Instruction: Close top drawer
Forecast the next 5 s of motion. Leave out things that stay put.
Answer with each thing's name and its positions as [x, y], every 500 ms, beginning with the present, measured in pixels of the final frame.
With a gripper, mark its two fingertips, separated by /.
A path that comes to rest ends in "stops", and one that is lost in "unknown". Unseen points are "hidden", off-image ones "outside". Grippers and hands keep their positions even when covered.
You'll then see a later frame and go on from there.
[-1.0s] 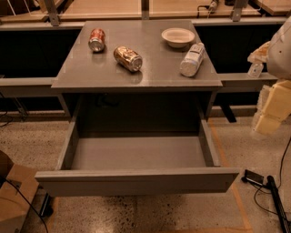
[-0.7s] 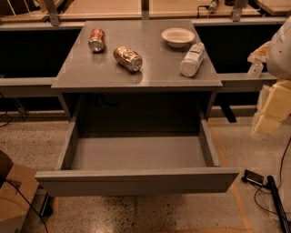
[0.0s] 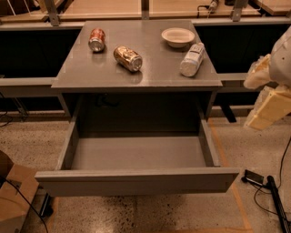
grey top drawer: [138, 142] [138, 142] [138, 142] [138, 142] [138, 142] [138, 142] [138, 136] [138, 125] [138, 116] [138, 109] [138, 102]
robot gripper with yellow fingers: [246, 85]/[247, 127] [238, 119]/[237, 133] [234, 131]/[232, 140] [225, 144]/[223, 152] [200, 176]/[199, 183] [187, 197]/[186, 203] [181, 195]/[180, 201] [179, 170]/[177, 175] [176, 164]/[174, 169] [165, 146]/[163, 150] [158, 127]/[156, 131]

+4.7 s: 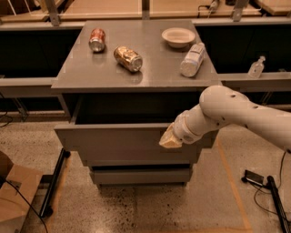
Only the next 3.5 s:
grey top drawer: [138, 106] [138, 100] [138, 98] [138, 98] [138, 96] [138, 93] stops
robot gripper with yellow fingers: [162, 140]/[160, 144] [156, 121]/[154, 125] [152, 118]/[150, 122] [155, 122]/[153, 126] [159, 121]/[157, 124] [161, 116]/[159, 119] stops

